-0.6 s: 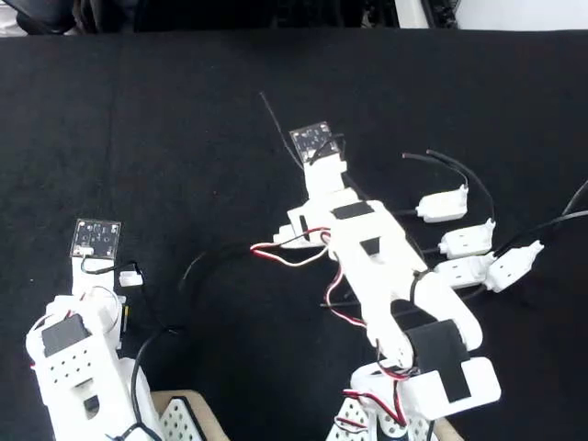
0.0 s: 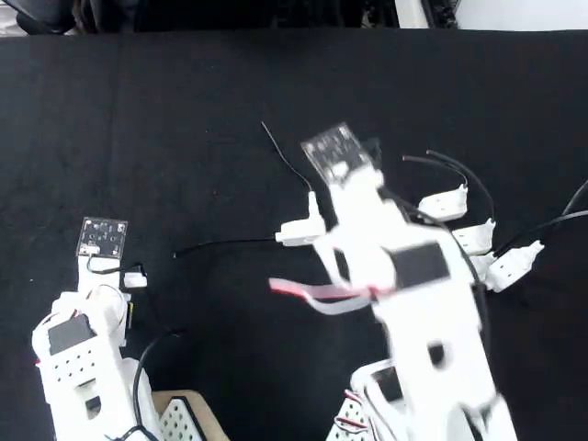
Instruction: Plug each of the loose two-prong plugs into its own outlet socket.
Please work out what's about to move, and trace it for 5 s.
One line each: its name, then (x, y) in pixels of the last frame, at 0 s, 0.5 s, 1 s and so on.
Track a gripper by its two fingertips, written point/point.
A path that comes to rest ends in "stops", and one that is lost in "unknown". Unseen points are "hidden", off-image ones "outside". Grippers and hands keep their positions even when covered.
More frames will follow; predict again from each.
left gripper: (115, 288)/(106, 288) (119, 289)/(109, 290) (122, 291)/(113, 292) (127, 293)/(118, 293) stops
right gripper: (347, 210)/(323, 221) (359, 245)/(340, 254) (371, 280)/(356, 286) (374, 287)/(360, 292) stops

